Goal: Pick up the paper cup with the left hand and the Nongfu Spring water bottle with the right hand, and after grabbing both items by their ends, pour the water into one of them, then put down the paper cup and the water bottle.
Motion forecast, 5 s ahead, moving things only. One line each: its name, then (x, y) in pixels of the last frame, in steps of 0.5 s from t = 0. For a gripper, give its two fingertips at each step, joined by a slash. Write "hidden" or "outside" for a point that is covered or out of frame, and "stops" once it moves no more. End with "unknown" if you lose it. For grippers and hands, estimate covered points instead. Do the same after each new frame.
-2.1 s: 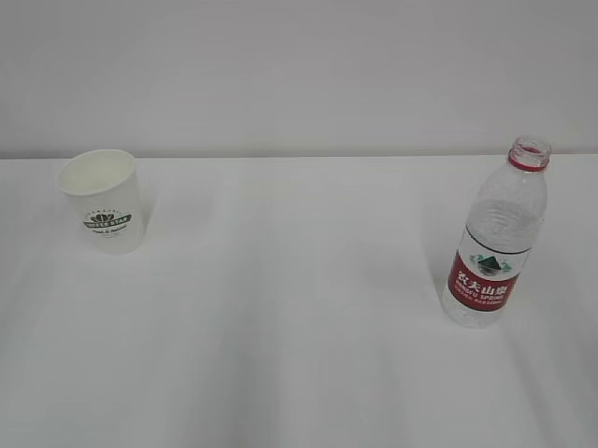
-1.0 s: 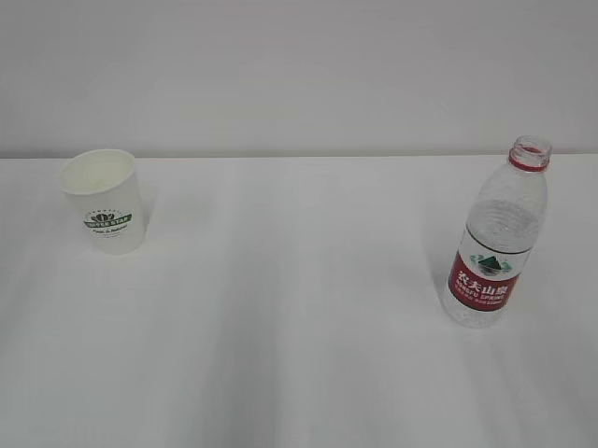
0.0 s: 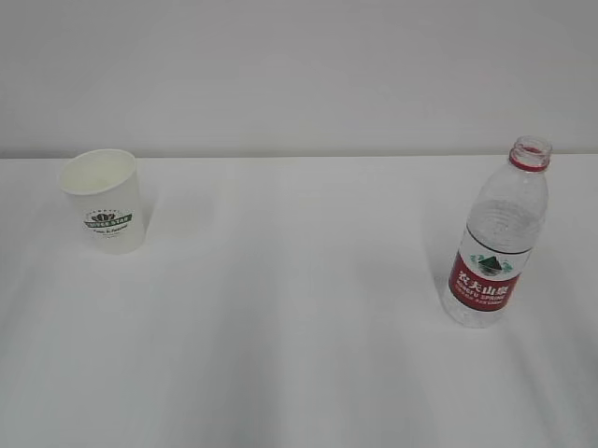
robot's left gripper: outside outside outside outside/(7, 220) outside/(15, 229) outside/(48, 258) (23, 272)/(71, 276) (19, 291)/(67, 299) (13, 296)/(60, 305) (13, 292)/(60, 300) (13, 292)/(60, 300)
robot's right gripper: outside outside outside outside (579, 154)/outside (551, 226)/outside (529, 268)/(578, 257) (516, 287)/(562, 277) (517, 312)/(563, 301) (517, 321)/(563, 312) (518, 325)/(564, 308)

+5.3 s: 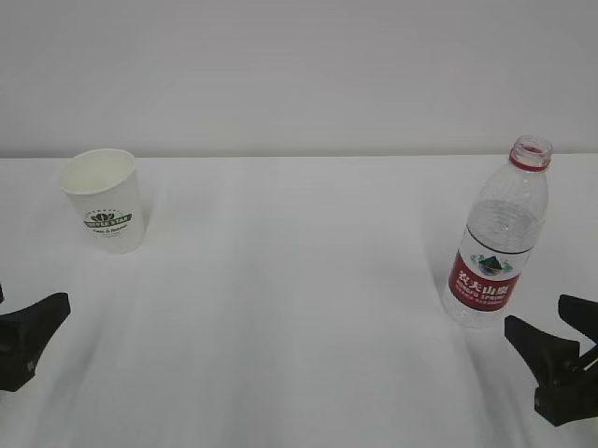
clear water bottle with red label: (496, 236) (496, 236) (496, 236) (496, 236) (497, 235) (496, 232) (492, 228) (488, 225) stops
robot's left gripper: (9, 292)/(65, 301) (14, 304)/(72, 315) (16, 305)/(72, 316) (21, 305)/(75, 317) (23, 305)/(75, 317) (23, 305)/(75, 317) (23, 305)/(75, 316) (32, 306)/(82, 320) (32, 306)/(82, 321) (36, 307)/(86, 323) (38, 308)/(88, 324)
robot's right gripper: (510, 328)/(557, 309) (500, 323)/(554, 303) (489, 297)/(541, 280) (476, 289)/(527, 277) (467, 267)/(517, 256) (459, 268)/(507, 259) (457, 260)/(504, 252) (453, 265)/(501, 250) (453, 265)/(500, 250) (445, 249)/(492, 236) (437, 245)/(481, 233)

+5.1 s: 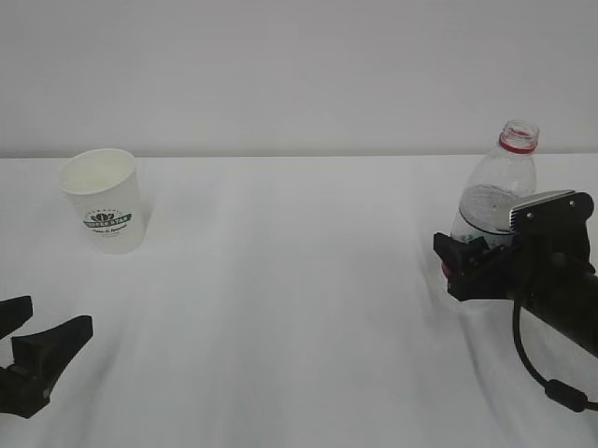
clear water bottle with red label: (488, 221) (489, 219) (516, 216) (544, 199) stops
robot's left gripper: (38, 308)/(88, 324) (38, 308)/(88, 324) (39, 308)/(87, 324) (22, 304)/(73, 315) (11, 303)/(63, 310) (17, 293)/(70, 306) outside/(47, 307) outside/(42, 263) (9, 219)/(46, 226) (14, 219)/(48, 229) (28, 241)/(67, 257)
robot's right gripper: (439, 245)/(480, 233) (440, 244)/(478, 233) (461, 245)/(502, 233) (482, 227)/(526, 213) (484, 222)/(529, 209) (477, 227)/(521, 213) stops

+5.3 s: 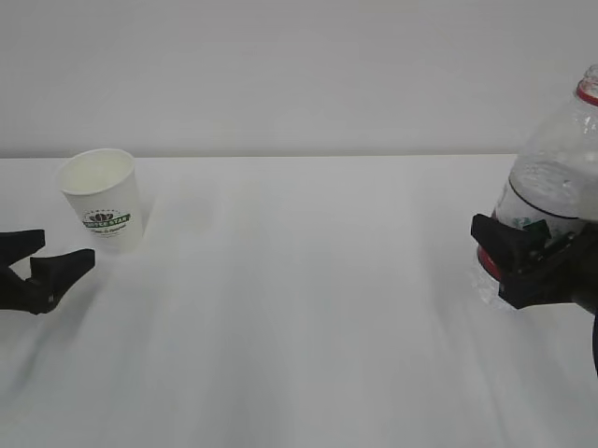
white paper cup: (106, 200) (106, 200) (106, 199) (107, 197) (107, 197) (109, 196) (111, 194) (110, 189) (110, 183) (120, 181) (136, 184)
robot's left gripper: (46, 238)/(89, 255) (52, 231)/(94, 245) (78, 205)/(119, 221) (70, 210)/(112, 223) (75, 233)/(117, 243) (90, 216)/(130, 229) (88, 211)/(130, 221) (93, 193)/(134, 204) (100, 187)/(140, 199) (119, 190)/(153, 199) (136, 196)/(165, 208)

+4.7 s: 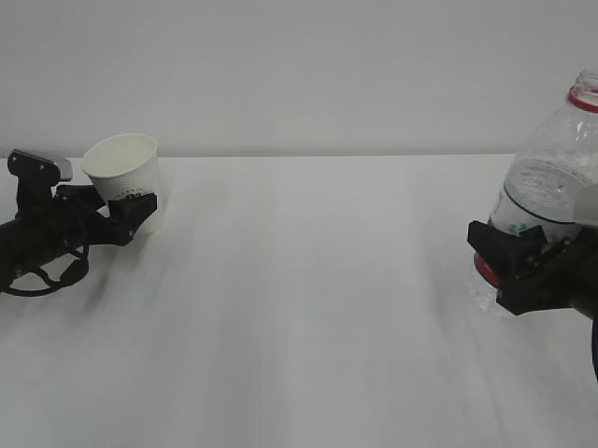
white paper cup: (125, 182) (142, 185) (158, 172) (171, 171) (248, 207) (327, 252) (340, 254) (344, 252) stops
clear water bottle with red label: (538, 201) (537, 203) (537, 203) (536, 201) (531, 201) (527, 206) (511, 193) (497, 162) (484, 124) (478, 108) (473, 105)
robot's left gripper: (122, 191)/(154, 200) (140, 189)/(169, 202) (161, 174)/(183, 194) (177, 178)/(192, 202) (259, 213)/(269, 246) (331, 258)/(338, 304) (341, 258)/(351, 304) (343, 256)/(352, 302) stops
robot's right gripper: (473, 231)/(516, 216) (473, 234)/(516, 219) (473, 234)/(516, 219) (471, 231)/(514, 216) (465, 234)/(507, 217) (459, 243)/(500, 224) (447, 234)/(486, 212) (434, 205)/(471, 180) (427, 165)/(464, 136) (427, 155)/(462, 120) (426, 151)/(460, 111)

